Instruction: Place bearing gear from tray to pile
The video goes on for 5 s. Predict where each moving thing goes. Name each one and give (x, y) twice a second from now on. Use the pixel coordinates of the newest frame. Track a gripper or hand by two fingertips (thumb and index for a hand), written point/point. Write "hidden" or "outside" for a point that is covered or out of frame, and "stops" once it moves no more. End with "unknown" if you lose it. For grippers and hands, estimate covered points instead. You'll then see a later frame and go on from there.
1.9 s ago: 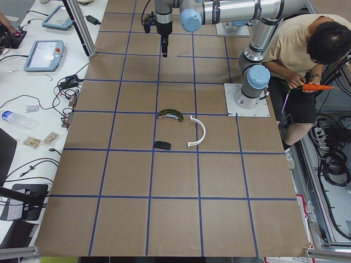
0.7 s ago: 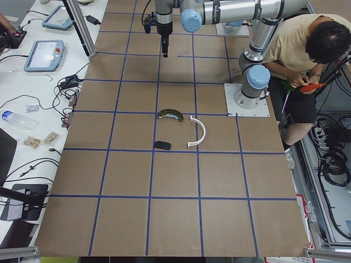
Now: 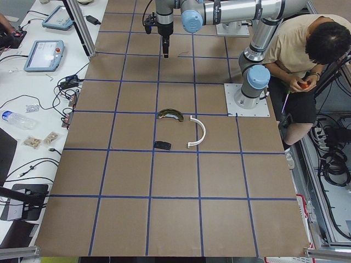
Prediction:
hand on the right: (306, 81)/(304, 90) (305, 79)/(304, 87) (303, 75)/(303, 84) (303, 74)/(302, 84) (303, 74)/(302, 83) (305, 76)/(304, 83) (306, 78)/(305, 84) (307, 78)/(306, 85) (308, 79)/(307, 87) (309, 81)/(307, 88) (308, 85)/(307, 92)
robot's right gripper: outside outside outside outside outside outside outside outside outside outside (155, 23)/(155, 21)

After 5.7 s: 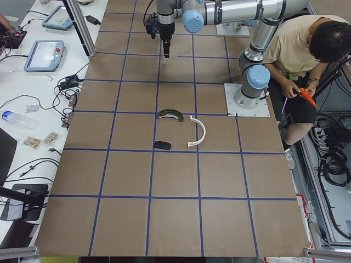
small black bearing gear: hidden hidden hidden hidden hidden (164, 66) (164, 65) (164, 64) (157, 72) (149, 81) (157, 105)
orange toy carrot: (307, 96) (304, 101) (301, 105) (299, 108) (298, 109) (298, 109) (298, 109) (298, 109) stops
green-handled reacher tool: (286, 98) (286, 97) (287, 97) (287, 98) (287, 102) (287, 106) (287, 107) (286, 103) (286, 99) (286, 94) (286, 94)
hand on the left: (299, 90)/(296, 96) (297, 87)/(293, 93) (295, 84)/(290, 91) (293, 82)/(287, 90) (293, 84)/(287, 92) (292, 86)/(287, 94) (293, 86)/(288, 94) (293, 83)/(288, 91) (293, 91)/(288, 98) (292, 100)/(288, 107) (291, 100)/(287, 105)
hand on the right: (306, 90)/(305, 96) (303, 95)/(303, 101) (301, 99)/(301, 105) (299, 102)/(299, 109) (298, 102)/(299, 109) (298, 102)/(299, 110) stops
robot's left gripper: (167, 58)/(168, 48) (167, 61)/(167, 50) (165, 64)/(165, 53) (166, 62)/(167, 52) (165, 65)/(166, 56) (164, 67)/(165, 60) (164, 68)/(166, 61) (164, 66)/(165, 63) (156, 68)/(157, 65) (150, 80)/(150, 77) (157, 108)/(157, 105)
robot's right gripper: (167, 57)/(167, 55) (161, 49)/(162, 43) (154, 18)/(154, 11) outside outside outside outside outside outside outside outside

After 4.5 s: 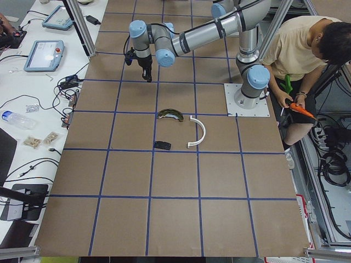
small black bearing gear: (149, 81) (157, 106) (162, 117) (165, 121) (168, 124) stops
small black bearing gear: hidden hidden hidden hidden (161, 51) hidden hidden hidden (162, 62) stops
orange toy carrot: (301, 110) (300, 110) (300, 110) (301, 110) (301, 110) (301, 109) (300, 109) (299, 108) (297, 107) (294, 105) (288, 102)
hand on the right: (296, 104)/(298, 111) (296, 103)/(298, 111) (296, 103)/(298, 111) (296, 103)/(298, 111) (296, 103)/(298, 111) (295, 102)/(297, 111) (295, 101)/(296, 111) (295, 101)/(295, 110) (295, 100)/(294, 109) (294, 100)/(292, 108) (293, 100)/(289, 107)
robot's left gripper: (150, 81)/(150, 78) (157, 109)/(157, 105) (166, 125)/(166, 121) (169, 126)/(169, 122) (169, 127)/(169, 123) (168, 129)/(168, 118) (158, 113)/(157, 100) (151, 77)/(152, 66) (156, 60)/(158, 50) (159, 62)/(161, 52) (160, 64)/(163, 55)
robot's right gripper: outside outside (157, 0)/outside (154, 28)/(155, 26) (163, 54)/(164, 52) (161, 56)/(162, 52) (152, 21)/(153, 14) outside stops

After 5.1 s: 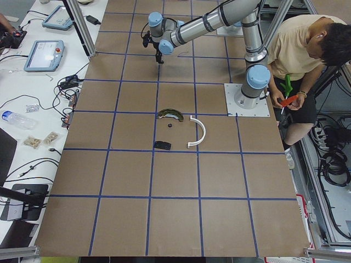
small black bearing gear: (162, 62) (162, 62) (162, 62) (160, 64) (153, 72) (146, 80) (147, 92) (155, 107) (162, 122) (167, 129) (169, 130)
orange toy carrot: (287, 102) (278, 98) (274, 96) (277, 98) (276, 98) (275, 98) (280, 97) (291, 94) (301, 91) (300, 92) (288, 95)
hand on the left: (284, 100)/(281, 107) outside outside outside outside outside outside outside (297, 85)/(295, 90) (292, 86)/(290, 92) (283, 89)/(282, 95)
hand on the right: (293, 100)/(288, 107) (293, 101)/(288, 107) (293, 102)/(288, 107) (293, 102)/(289, 107) (293, 102)/(289, 107) (293, 102)/(290, 107) (295, 100)/(292, 105) (299, 95)/(295, 100) (303, 90)/(299, 96) (303, 89)/(299, 95) (300, 92)/(295, 97)
robot's left gripper: (161, 64)/(163, 55) (161, 65)/(163, 58) (162, 65)/(163, 59) (162, 63)/(163, 61) (156, 62)/(156, 59) (144, 73)/(145, 70) (150, 106)/(150, 103) (162, 122)/(162, 118) (168, 126)/(168, 122) (170, 129)/(170, 125) (172, 130)/(171, 126)

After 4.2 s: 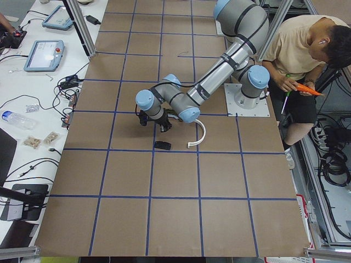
orange toy carrot: (307, 90) (294, 93) (282, 96) (273, 99) hidden hidden hidden hidden hidden hidden hidden
hand on the left: (297, 85)/(295, 90) (288, 88)/(286, 93) (278, 90)/(278, 96) (271, 92)/(271, 99) outside outside outside outside outside outside (318, 62)/(318, 68)
hand on the right: (304, 87)/(301, 94) (301, 91)/(297, 96) (298, 94)/(293, 98) (296, 96)/(291, 99) (295, 96)/(290, 99) (294, 95)/(290, 100) (293, 95)/(290, 100) (293, 95)/(290, 100) (292, 94)/(289, 100) (290, 93)/(287, 100) (288, 93)/(286, 100)
robot's left gripper: (169, 128)/(169, 125) (171, 129)/(171, 126) (172, 130)/(171, 126) (172, 130)/(172, 126) (172, 131)/(171, 126) (166, 127)/(166, 118) (150, 99)/(151, 86) (148, 66)/(151, 54) (155, 54)/(157, 43) (162, 50)/(164, 40) (164, 51)/(166, 41)

